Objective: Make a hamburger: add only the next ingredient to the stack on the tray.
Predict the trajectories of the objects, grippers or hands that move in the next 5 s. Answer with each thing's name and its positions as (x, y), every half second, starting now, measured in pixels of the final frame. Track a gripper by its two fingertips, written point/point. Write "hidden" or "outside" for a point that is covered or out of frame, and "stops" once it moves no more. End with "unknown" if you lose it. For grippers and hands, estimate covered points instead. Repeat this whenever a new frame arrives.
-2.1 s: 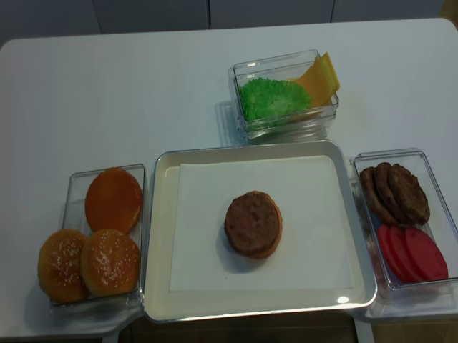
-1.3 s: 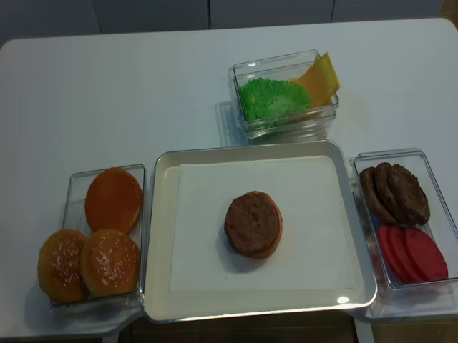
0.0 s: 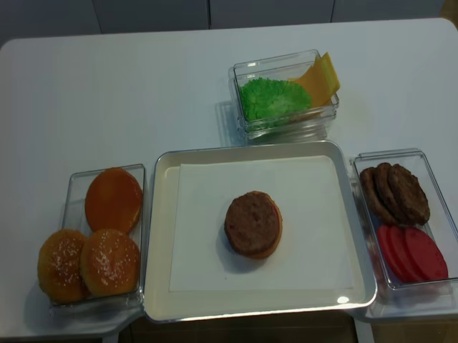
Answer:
yellow cheese slice: (326, 81) (326, 81) (326, 81) (326, 81) (326, 81) (326, 81) (329, 76) (333, 68) (337, 59) (322, 83) (288, 137)
black robot gripper: outside outside (393, 104)/(413, 111) (368, 92)/(389, 97) (332, 75)/(353, 78) (331, 76)/(344, 80) (333, 70)/(341, 74) (338, 57)/(345, 61) (343, 45)/(348, 47) (327, 67)/(332, 70) (292, 123)/(297, 126)

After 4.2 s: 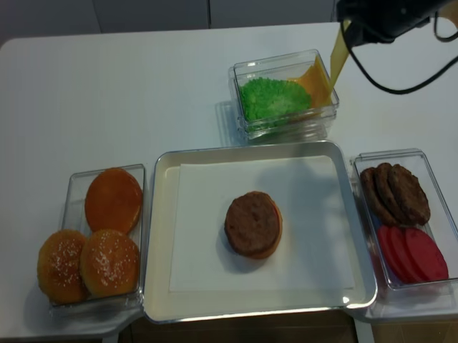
yellow cheese slice: (339, 54) (306, 109) (272, 164) (252, 199) (248, 210) (249, 214) (252, 216) (255, 218) (254, 221) stops
black robot gripper: (345, 39)/(350, 41) (310, 94)/(315, 97) (275, 150)/(280, 154) (252, 188)/(257, 192) (243, 203)/(248, 208) (245, 211)/(250, 215) (250, 216)/(255, 219) (256, 214)/(262, 218) (252, 213)/(271, 227) (252, 212)/(271, 230) (269, 218)/(291, 233)

